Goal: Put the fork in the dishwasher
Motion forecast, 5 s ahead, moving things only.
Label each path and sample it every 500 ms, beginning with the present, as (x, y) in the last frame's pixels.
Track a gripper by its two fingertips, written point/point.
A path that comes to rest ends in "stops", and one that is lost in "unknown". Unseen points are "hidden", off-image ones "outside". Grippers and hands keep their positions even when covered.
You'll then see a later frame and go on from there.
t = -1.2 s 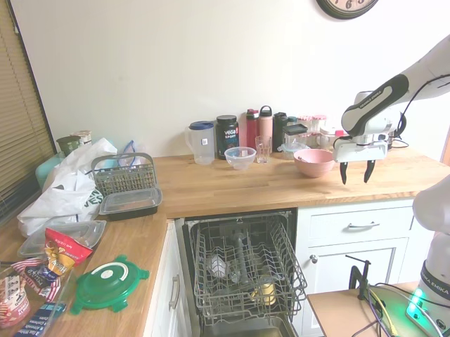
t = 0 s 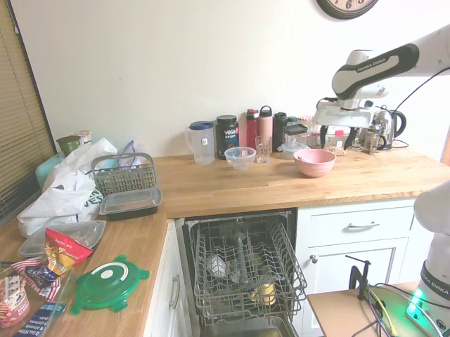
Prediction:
fork with white handle: (307, 162) (307, 162) (307, 162) (307, 162) (307, 162) (307, 162) (309, 162) (308, 161) (315, 156) (310, 157) (289, 182)
gripper: (345, 152)/(324, 151) (322, 145)/(303, 141) (320, 153)/(302, 147) (314, 161)/(297, 155) (316, 164)/(299, 159) (312, 168)/(300, 165) (307, 169)/(304, 168) (306, 167)/(305, 167) (314, 157)/(314, 157) (310, 158)/(309, 158) (292, 180)/(291, 180)

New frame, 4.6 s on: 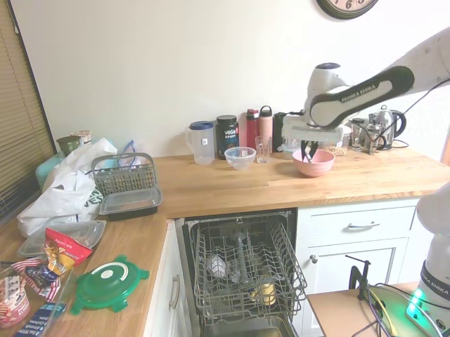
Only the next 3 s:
fork with white handle: (308, 157) (284, 188) (275, 214) (261, 239) (243, 264) (241, 276) (233, 279)
gripper: (306, 160)/(305, 160) (288, 187)/(287, 187) (273, 207)/(273, 207) (259, 237)/(259, 237) (236, 248)/(236, 248) (232, 246)/(231, 246) (238, 240)/(231, 241)

